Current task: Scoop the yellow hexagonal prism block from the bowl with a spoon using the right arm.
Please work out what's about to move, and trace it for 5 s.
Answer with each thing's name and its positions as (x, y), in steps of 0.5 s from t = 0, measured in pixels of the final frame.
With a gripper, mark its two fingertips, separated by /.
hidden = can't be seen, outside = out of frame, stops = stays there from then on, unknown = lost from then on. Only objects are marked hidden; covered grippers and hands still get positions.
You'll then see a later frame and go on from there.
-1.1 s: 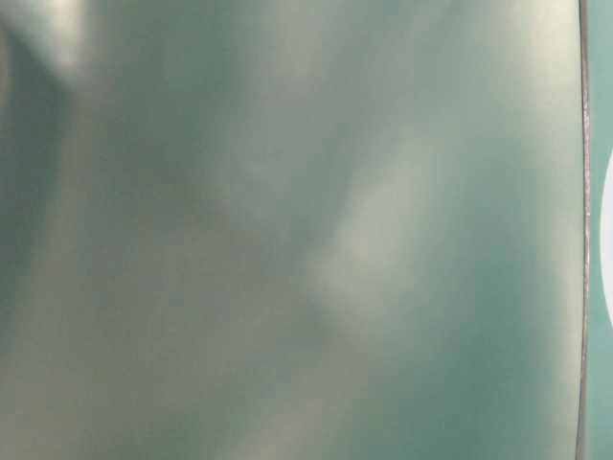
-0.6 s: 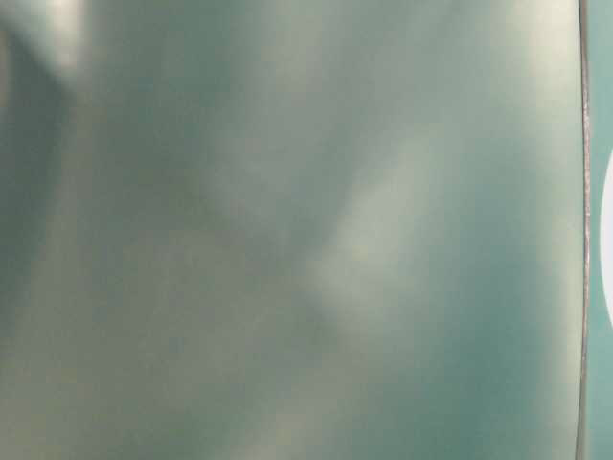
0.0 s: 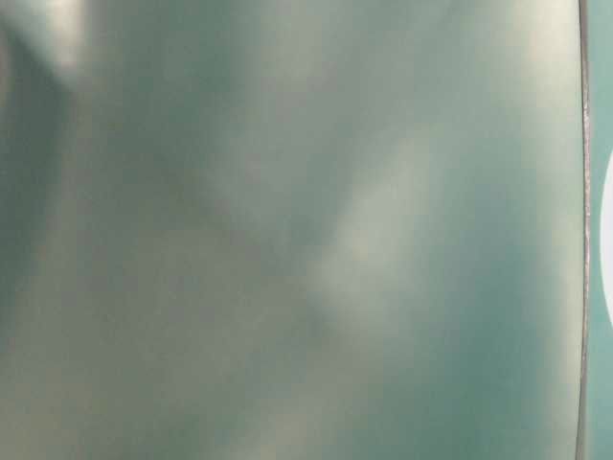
red plastic spoon: hidden hidden hidden hidden hidden hidden hidden hidden hidden (578, 113) (576, 101)
black robot gripper: outside outside outside outside outside outside outside outside outside (546, 94)/(543, 89) (577, 95)/(573, 91)

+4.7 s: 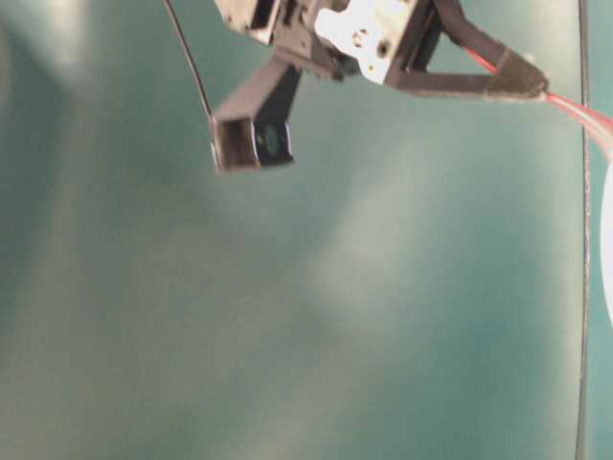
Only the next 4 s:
red plastic spoon: (578, 113) (575, 92) (574, 91) (585, 132) (577, 176) (582, 240) (516, 249) (431, 242) (345, 235)
yellow hexagonal block: hidden hidden hidden hidden hidden (610, 342) (533, 320) (435, 293) (337, 266)
black robot gripper: (546, 94)/(543, 89) (598, 96)/(594, 92) (611, 105)/(611, 100) (611, 149)/(611, 144) (611, 196)/(611, 192) (573, 227)/(573, 221) (496, 215)/(500, 209) (411, 193)/(420, 188) (327, 171)/(340, 167)

